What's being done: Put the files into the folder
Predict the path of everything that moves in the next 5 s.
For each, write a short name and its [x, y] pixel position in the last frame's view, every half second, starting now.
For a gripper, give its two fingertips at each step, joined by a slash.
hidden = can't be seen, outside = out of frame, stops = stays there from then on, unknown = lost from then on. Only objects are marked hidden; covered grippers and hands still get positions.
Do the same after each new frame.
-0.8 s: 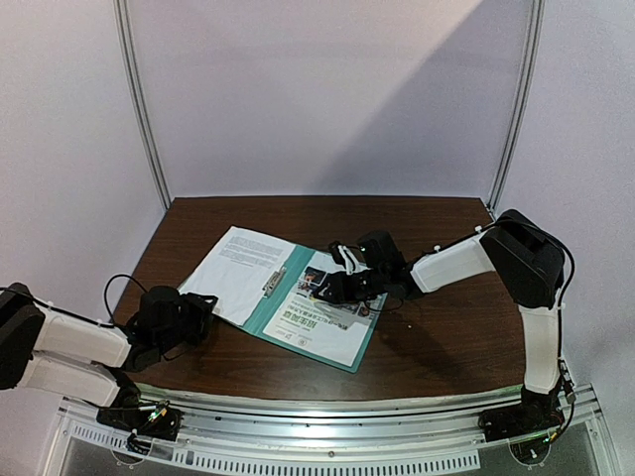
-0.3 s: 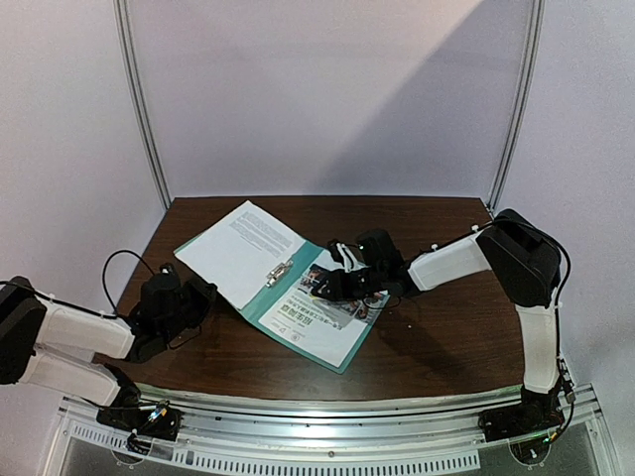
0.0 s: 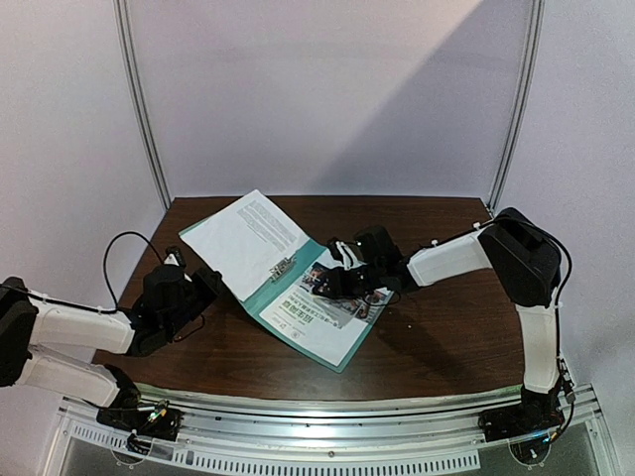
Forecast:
teal folder with papers: [287, 279] [303, 275] [353, 288] [359, 296] [361, 300] [365, 300] [374, 300] [393, 298] [403, 298] stops
robot's left gripper: [219, 274]/[219, 274] [241, 253]/[241, 253] [306, 282]/[306, 282] [342, 316]/[356, 350] [314, 281]/[338, 306] [305, 303]/[329, 314] [320, 301]/[341, 307] [345, 294]/[364, 298] [346, 265]/[371, 273] [249, 181]/[291, 189] [166, 192]/[210, 192]
robot's right gripper: [315, 290]/[325, 291] [367, 244]/[379, 247] [412, 253]/[425, 258] [432, 242]/[447, 247] [407, 244]/[423, 248] [387, 254]/[404, 256] [390, 254]/[407, 255] [392, 252]/[410, 253] [400, 235]/[420, 235] [410, 203]/[440, 201] [416, 204]/[445, 201]

